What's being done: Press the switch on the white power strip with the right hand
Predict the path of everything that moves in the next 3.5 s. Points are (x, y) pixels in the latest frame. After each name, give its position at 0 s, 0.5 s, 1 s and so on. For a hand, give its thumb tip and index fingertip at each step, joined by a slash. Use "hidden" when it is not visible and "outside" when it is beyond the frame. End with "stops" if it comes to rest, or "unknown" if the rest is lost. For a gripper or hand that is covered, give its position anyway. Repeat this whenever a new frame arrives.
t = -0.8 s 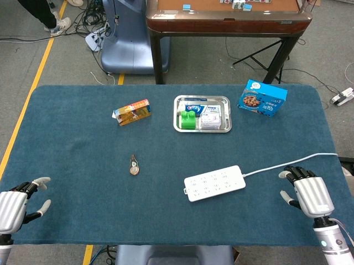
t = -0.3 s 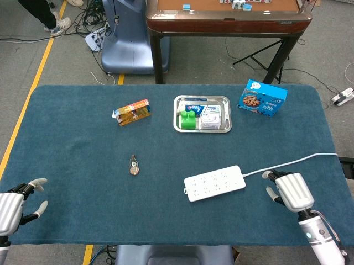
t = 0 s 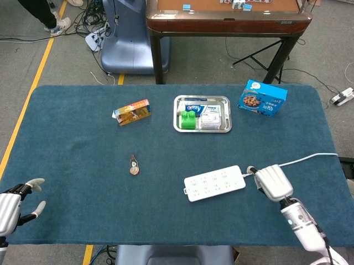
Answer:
right robot hand: (257, 181)/(248, 171) (247, 180)/(238, 171) (242, 181)/(233, 173) (241, 183)/(233, 175) (242, 184)/(233, 176) (242, 183)/(234, 176) (249, 181)/(241, 172) (281, 182)/(273, 173)

